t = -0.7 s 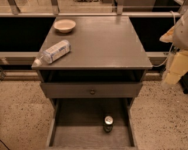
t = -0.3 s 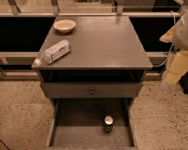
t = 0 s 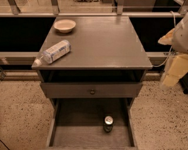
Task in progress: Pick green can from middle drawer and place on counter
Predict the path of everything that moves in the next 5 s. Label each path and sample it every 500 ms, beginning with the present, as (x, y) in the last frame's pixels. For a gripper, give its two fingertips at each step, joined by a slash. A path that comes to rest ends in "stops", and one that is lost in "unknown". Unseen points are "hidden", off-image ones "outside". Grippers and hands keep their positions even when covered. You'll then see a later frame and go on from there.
gripper with yellow fingers: (159, 42)/(163, 88) (154, 62)/(156, 107) (149, 73)/(150, 117) (144, 80)/(143, 123) (139, 89)/(135, 129) (135, 96)/(130, 133) (129, 98)/(124, 134) (121, 100)/(118, 135) (116, 103)/(113, 135) (112, 106)/(109, 136) (109, 110)/(106, 138)

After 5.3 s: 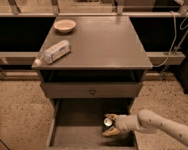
green can: (108, 126) (107, 126) (108, 122) (118, 110) (124, 92) (127, 71) (130, 50) (121, 35) (105, 33) (93, 37) (91, 39)
gripper with yellow fingers: (105, 115)/(103, 134) (104, 117)/(103, 130) (105, 114)/(104, 126) (115, 101)/(113, 116) (121, 83)/(119, 98) (124, 61)/(123, 78) (127, 39)/(127, 57) (118, 23)/(117, 39) (101, 21)/(100, 34) (89, 25)/(88, 37) (86, 27)/(85, 38)

